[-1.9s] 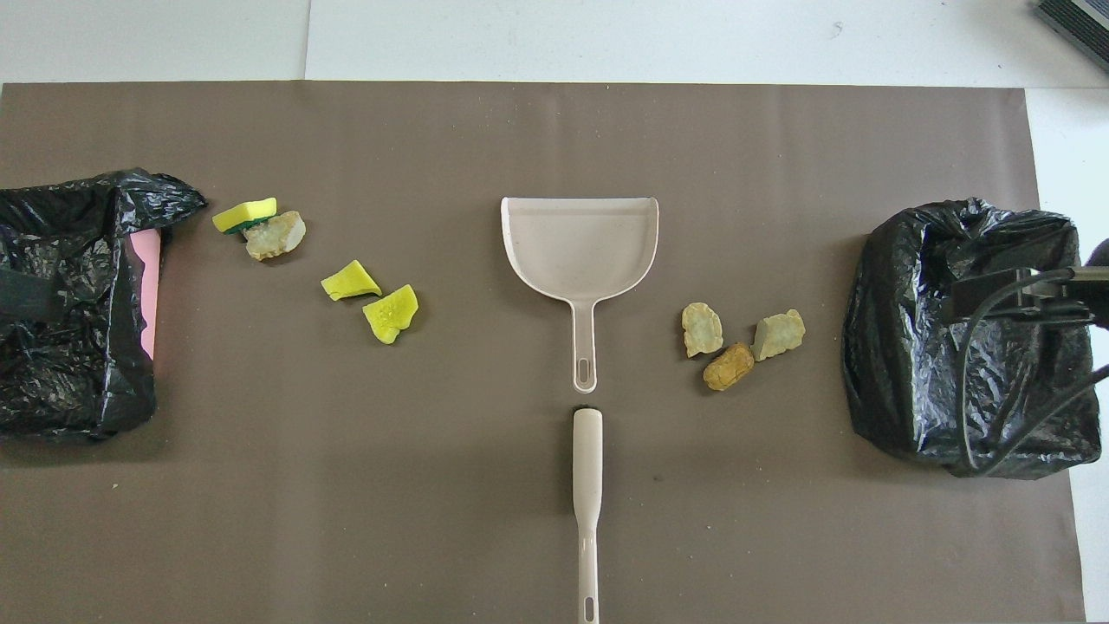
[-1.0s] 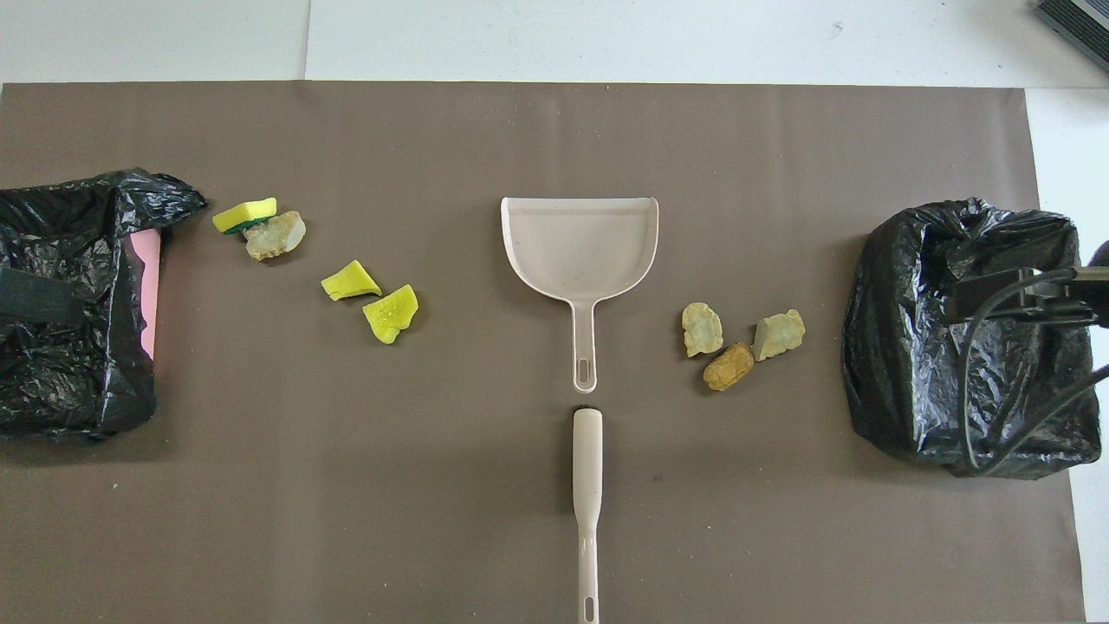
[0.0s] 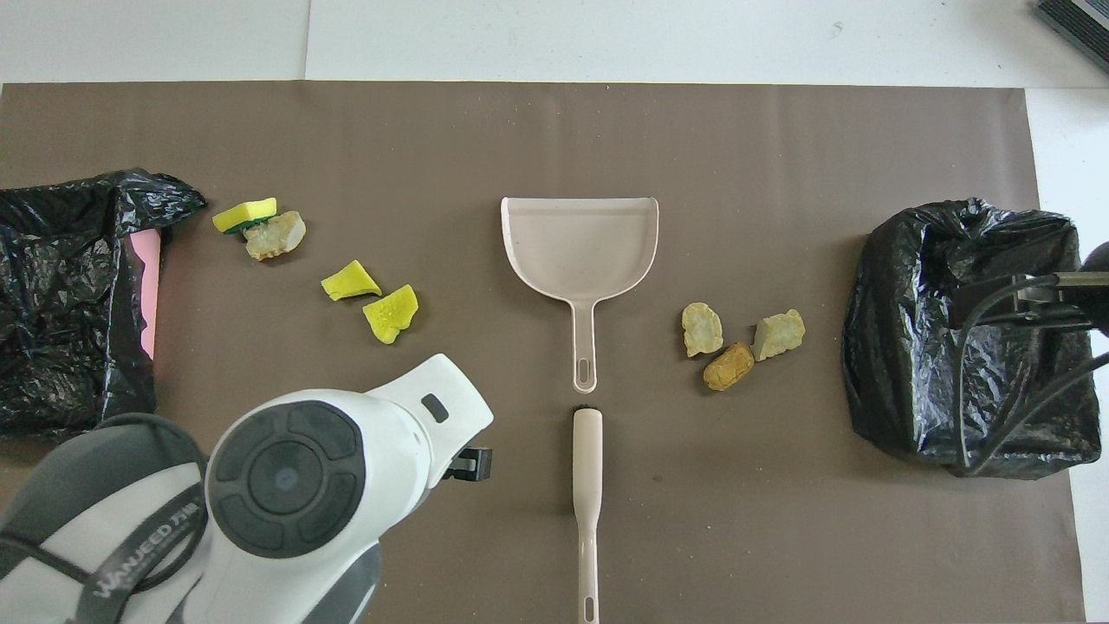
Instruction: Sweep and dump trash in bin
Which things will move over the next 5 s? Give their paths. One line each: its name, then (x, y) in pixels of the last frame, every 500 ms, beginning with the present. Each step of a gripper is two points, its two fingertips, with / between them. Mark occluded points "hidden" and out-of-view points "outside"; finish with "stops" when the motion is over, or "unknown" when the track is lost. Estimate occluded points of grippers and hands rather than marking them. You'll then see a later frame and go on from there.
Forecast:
beige dustpan: (580, 265) (580, 265) (580, 265) (580, 265) (580, 265) (580, 265) (580, 265) (580, 265) (579, 257) (576, 282) (555, 349)
beige hand brush: (587, 511) (587, 511) (587, 511) (587, 511) (590, 510) (517, 479) (368, 405) (233, 308) (186, 229) (173, 222) (225, 279)
yellow and green sponge piece: (244, 217) (244, 217) (244, 217) (244, 217) (244, 217) (244, 217) (244, 217) (244, 217) (244, 217) (246, 218) (270, 237)
croissant piece: (275, 236) (275, 236) (275, 236) (275, 236) (275, 236) (275, 236) (275, 236) (275, 236) (275, 236) (277, 236) (303, 237)
robot's left gripper: (459, 455)/(375, 447) (561, 531)/(486, 520) (617, 584)/(549, 563) (612, 596)/(553, 575) (592, 574)/(573, 568) (518, 545)/(498, 539) (356, 474)/(335, 468) (226, 373)/(203, 370) (175, 282)/(152, 278) (159, 280)/(138, 275) (205, 334)/(186, 328)
robot's right gripper: (1059, 319)/(957, 316) (1048, 323)/(949, 320) (970, 310)/(878, 312) (794, 286)/(715, 286) (695, 311)/(623, 311) (638, 314)/(573, 316) (621, 324)/(556, 328) (604, 334)/(572, 336) (611, 333)/(590, 338) (663, 334)/(649, 352) (648, 381)/(638, 401)

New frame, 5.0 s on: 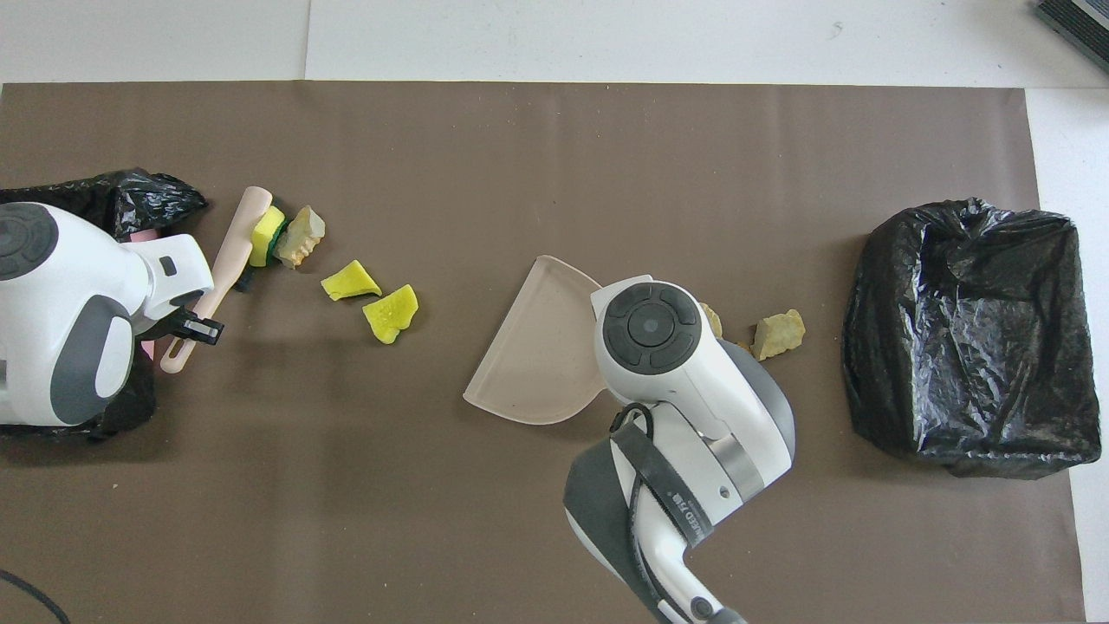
beige dustpan: (556, 348) (532, 356) (516, 361) (516, 361) (527, 355) (549, 343) (638, 304) (859, 246) (1037, 294) (1049, 338) (1063, 360)
beige hand brush: (222, 277) (296, 306) (378, 344) (444, 375) (437, 371) (405, 372) (391, 400) (467, 492) (513, 547) (532, 564) (539, 562)
yellow and green sponge piece: (267, 236) (343, 267) (427, 307) (495, 343) (510, 339) (520, 327) (598, 285) (815, 232) (991, 293) (964, 348) (958, 369)
yellow sponge piece: (350, 281) (397, 311) (467, 349) (534, 382) (547, 378) (572, 368) (658, 333) (877, 282) (1065, 322) (1053, 360) (1057, 375)
yellow sponge piece: (390, 314) (418, 349) (459, 379) (499, 393) (509, 386) (529, 374) (611, 336) (826, 287) (1016, 339) (1019, 390) (1033, 414)
croissant piece: (300, 236) (375, 265) (465, 300) (539, 328) (549, 321) (564, 309) (647, 266) (868, 208) (1037, 251) (1009, 303) (1010, 326)
robot's left gripper: (203, 333)/(184, 327) (276, 362)/(259, 354) (344, 400)/(328, 391) (437, 442)/(420, 433) (419, 433)/(400, 428) (410, 436)/(389, 433) (391, 459)/(369, 460) (481, 555)/(460, 557) (534, 617)/(514, 620) outside outside
robot's right gripper: (650, 380)/(640, 400) (614, 398)/(605, 418) (605, 399)/(595, 418) (605, 399)/(595, 418) (605, 399)/(594, 418) (608, 395)/(598, 415) (733, 350)/(720, 371) (991, 300)/(978, 323) outside outside outside

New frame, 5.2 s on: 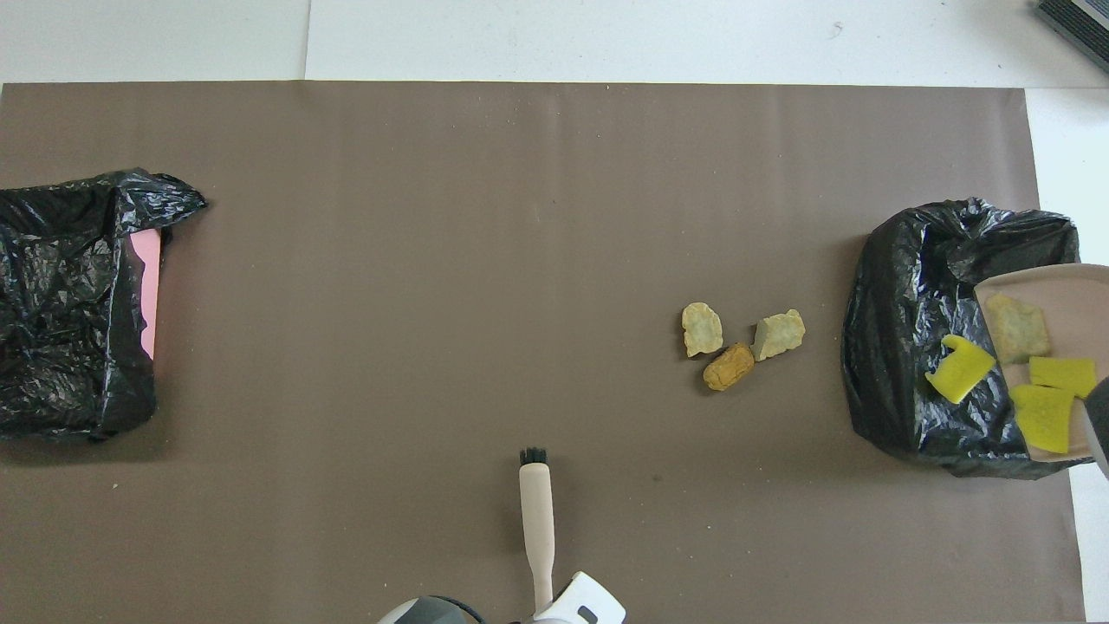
beige dustpan: (1069, 362) (1081, 362) (1099, 364) (1013, 311) (844, 235) (676, 192) (550, 214) (525, 228) (526, 237) stops
yellow sponge piece: (1062, 376) (1005, 361) (998, 347) hidden hidden (1015, 341) stops
yellow sponge piece: (1041, 418) (1008, 416) (1010, 423) hidden hidden (1022, 411) stops
croissant piece: (1017, 328) (938, 323) (941, 342) hidden hidden (941, 343) stops
robot's left gripper: outside outside outside outside (492, 442)/(415, 438) (336, 303)/(244, 294) (161, 280)/(53, 262) (105, 302)/outside (79, 310)/outside (76, 327)/outside (87, 316)/outside
robot's right gripper: outside outside outside outside (933, 331)/(906, 347) (704, 281)/(679, 286) (555, 298)/(533, 297) (531, 308)/(509, 307) (546, 319)/(502, 315) (576, 387)/(502, 385) (571, 556)/(496, 564)

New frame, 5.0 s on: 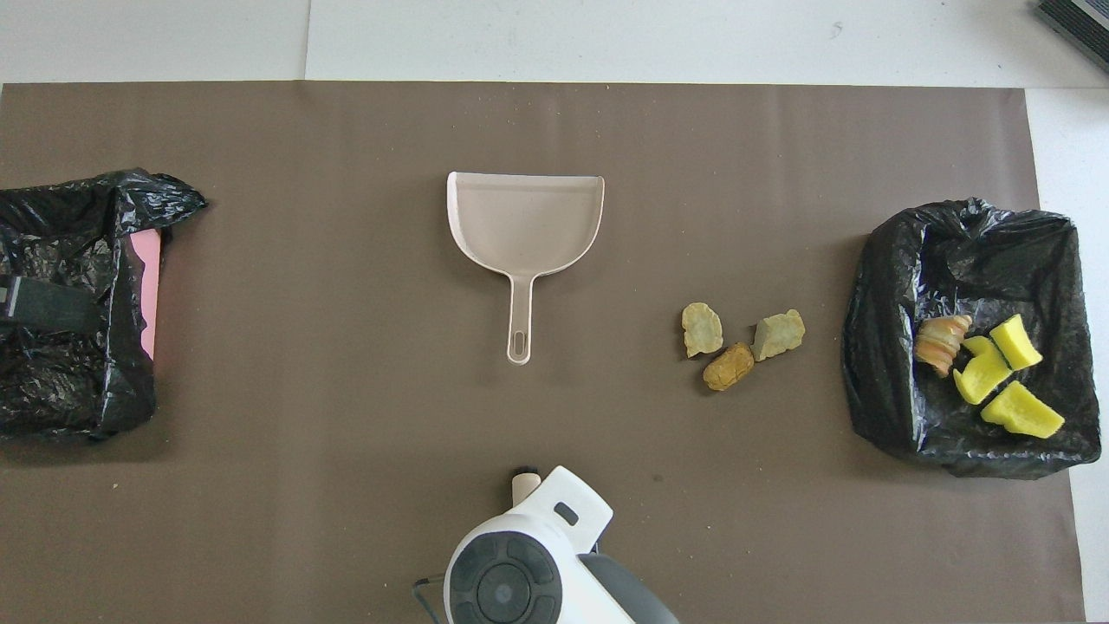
beige dustpan: (525, 241) (525, 241) (525, 241) (525, 241) (525, 241) (531, 239) (540, 240) (529, 261) (536, 300) (543, 340) (539, 370)
beige hand brush: (532, 572) (532, 572) (532, 572) (531, 571) (578, 545) (673, 480) (786, 384) (835, 348) (770, 375) (691, 394) (700, 390)
pale bread piece: (702, 328) (702, 328) (702, 328) (702, 328) (702, 328) (702, 328) (702, 328) (702, 328) (697, 329) (643, 343) (626, 341)
pale bread piece: (778, 333) (778, 333) (778, 333) (778, 333) (778, 333) (778, 333) (778, 333) (776, 334) (757, 343) (685, 363) (659, 365)
golden brown nugget: (728, 366) (728, 366) (728, 366) (728, 366) (728, 366) (728, 366) (728, 366) (727, 366) (712, 372) (638, 396) (624, 402)
robot's left gripper: (85, 318)/outside (235, 258)/(137, 241) (390, 246)/(308, 229) (526, 295)/(459, 278) (547, 333)/(485, 315) (538, 318)/(503, 309) (524, 313)/(503, 307) (475, 328)/(457, 313) (453, 339)/(444, 318) (452, 369)/(448, 347) (442, 400)/(439, 377)
robot's right gripper: (571, 551)/(496, 558) outside outside outside outside (686, 556)/(665, 557) (830, 423)/(810, 428) (873, 397)/(855, 404) (799, 424)/(782, 430) (714, 451)/(697, 455) (761, 428)/(742, 433)

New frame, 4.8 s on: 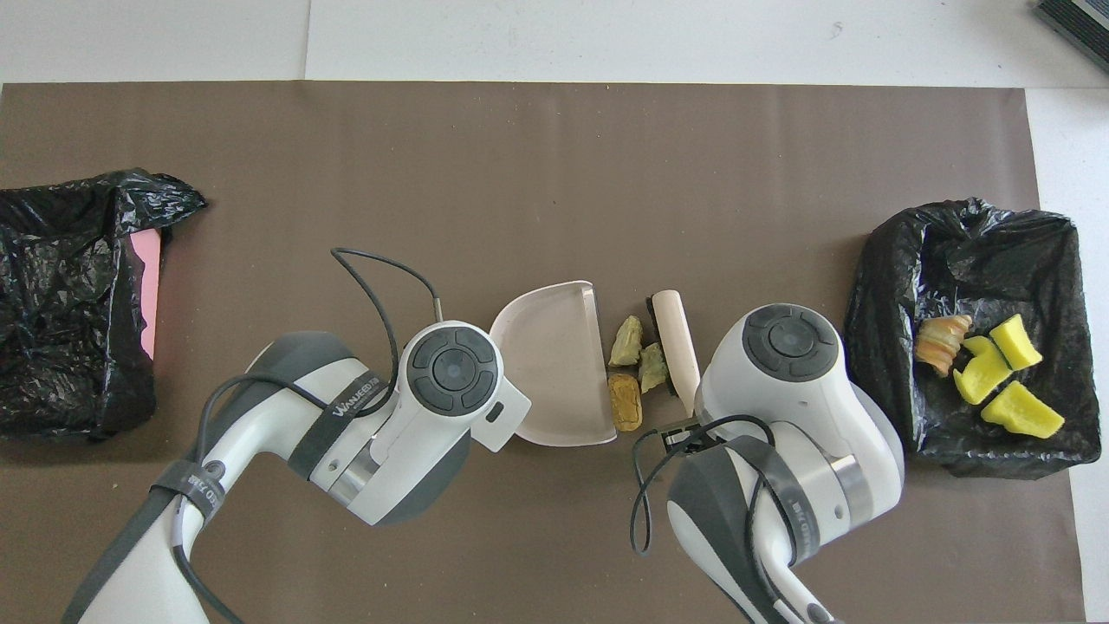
beige dustpan: (539, 366) (540, 375) (539, 381) (526, 377) (484, 357) (350, 331) (189, 302) (44, 301) (5, 329) hidden hidden
beige hand brush: (690, 387) (711, 395) (653, 411) (614, 409) (671, 387) (646, 440) (604, 488) (566, 499) stops
pale bread piece: (626, 341) (626, 341) (578, 359) (516, 372) (471, 354) (335, 332) (168, 309) (38, 296) hidden hidden (8, 355)
pale bread piece: (659, 366) (660, 365) (611, 385) (566, 391) (523, 371) (392, 349) (232, 322) (107, 300) hidden hidden (10, 326)
golden brown nugget: (624, 402) (624, 402) (600, 423) (564, 433) (521, 415) (392, 394) (236, 369) (70, 353) (2, 359) hidden (7, 393)
robot's left gripper: (446, 391)/(443, 369) (444, 403)/(442, 381) (443, 406)/(441, 383) (433, 403)/(430, 380) (388, 381)/(385, 359) (263, 350)/(262, 326) (48, 351)/(42, 324) outside outside outside outside
robot's right gripper: (713, 443)/(695, 447) (776, 435)/(758, 440) (682, 466)/(665, 471) (638, 467)/(621, 472) (707, 446)/(688, 451) (706, 492)/(686, 496) (610, 559)/(590, 560) (568, 557)/(550, 558) (573, 557)/(545, 558) (608, 491)/(539, 495) (698, 376)/(622, 370)

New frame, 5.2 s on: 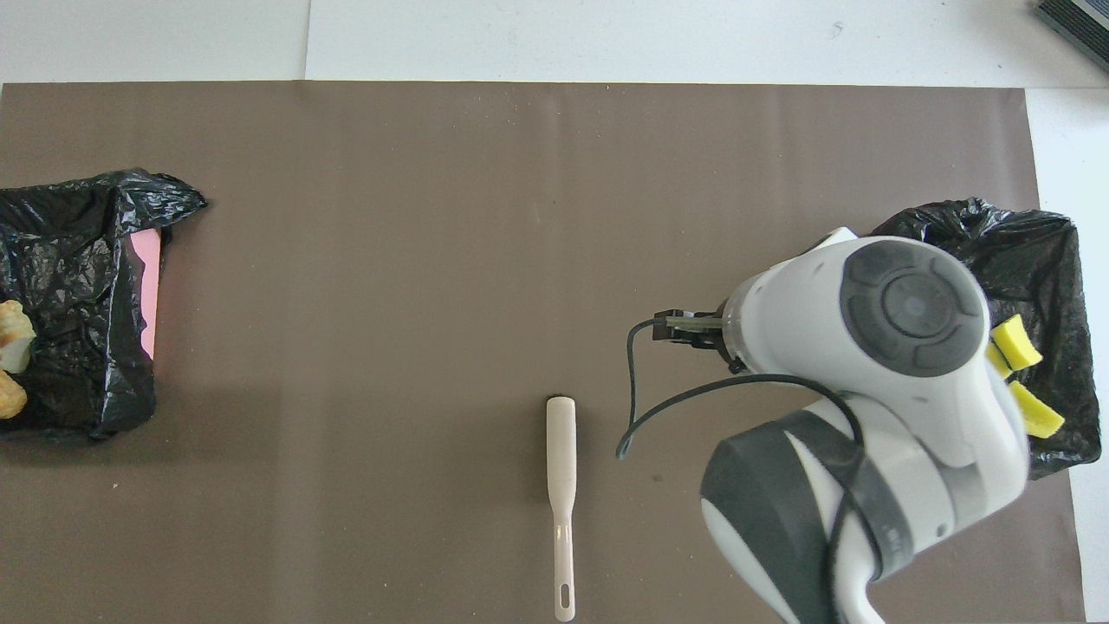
beige dustpan: hidden (9, 265) (175, 202) (341, 169) (489, 171) (527, 197) (565, 223) stops
robot's left gripper: outside outside (49, 277)/(28, 255) (293, 266)/(268, 254) (464, 261)/(440, 256) (551, 290)/(528, 288) (566, 307)/(544, 305) (559, 282)/(492, 279) (381, 245)/(294, 240) (199, 300)/(92, 287) (131, 311)/(25, 299)
robot's right gripper: (763, 337)/(683, 328) (945, 294)/(850, 279) (1088, 283)/(986, 266) outside/(1059, 277) outside/(1016, 278) outside/(1014, 278) outside/(1031, 281) outside/(1015, 282) stops

